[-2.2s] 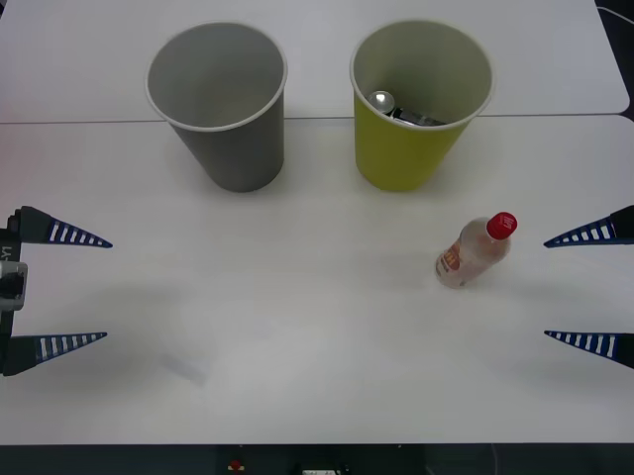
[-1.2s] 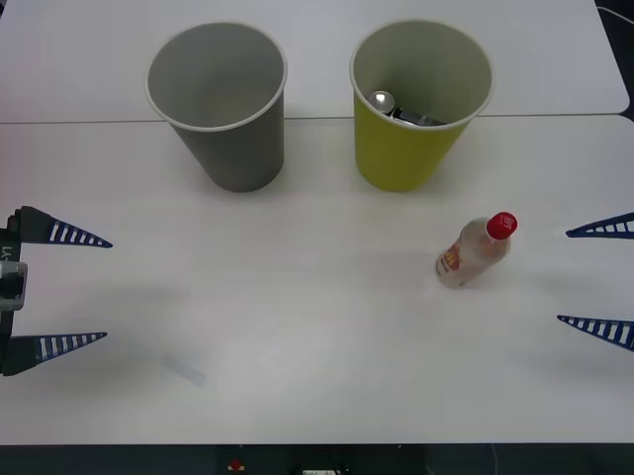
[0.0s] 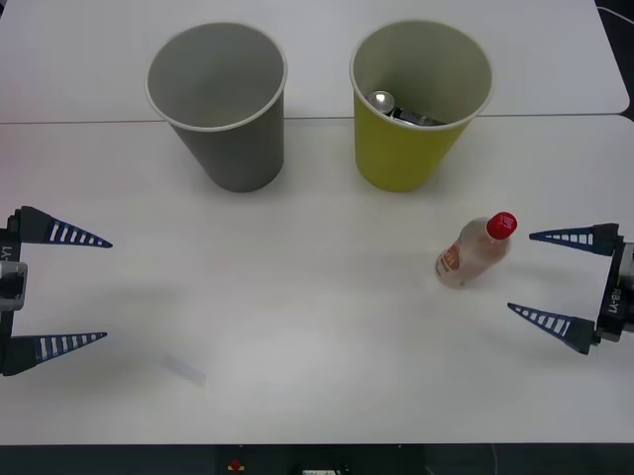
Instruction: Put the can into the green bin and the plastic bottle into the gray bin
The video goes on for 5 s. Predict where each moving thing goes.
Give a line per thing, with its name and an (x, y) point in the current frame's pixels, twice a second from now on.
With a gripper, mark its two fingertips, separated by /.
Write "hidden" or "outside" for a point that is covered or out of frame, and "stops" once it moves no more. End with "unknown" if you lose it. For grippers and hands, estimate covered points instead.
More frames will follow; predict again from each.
plastic bottle with red cap: (474, 251) (474, 251) (474, 251) (473, 252) (468, 254) (468, 252) (482, 246) (495, 239) (477, 220) (438, 185) (387, 136)
robot's right gripper: (514, 303)/(533, 240) (483, 295)/(507, 240) (452, 285)/(480, 235) (431, 275)/(461, 227) (439, 257)/(451, 238) (447, 255)/(454, 243) (474, 254)/(480, 240) (473, 251)/(478, 236) (455, 236)/(461, 222) (416, 205)/(425, 190) (369, 157)/(377, 141)

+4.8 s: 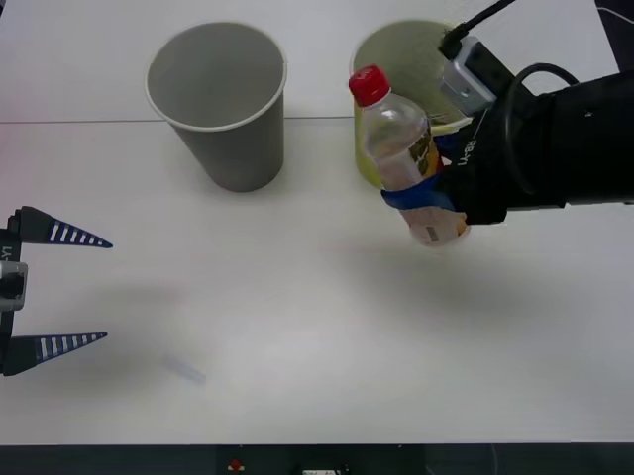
plastic bottle with red cap: (410, 160) (351, 100) (286, 52) (234, 35) (206, 39) (212, 76) (218, 108) stops
robot's right gripper: (389, 180)/(398, 165) (333, 120)/(342, 105) (270, 62)/(280, 49) (203, 32)/(215, 20) (175, 26)/(187, 14) (157, 37)/outside (177, 28)/outside (257, 51)/outside (348, 124)/(376, 53) (438, 203)/(448, 124) (490, 257)/(492, 176)

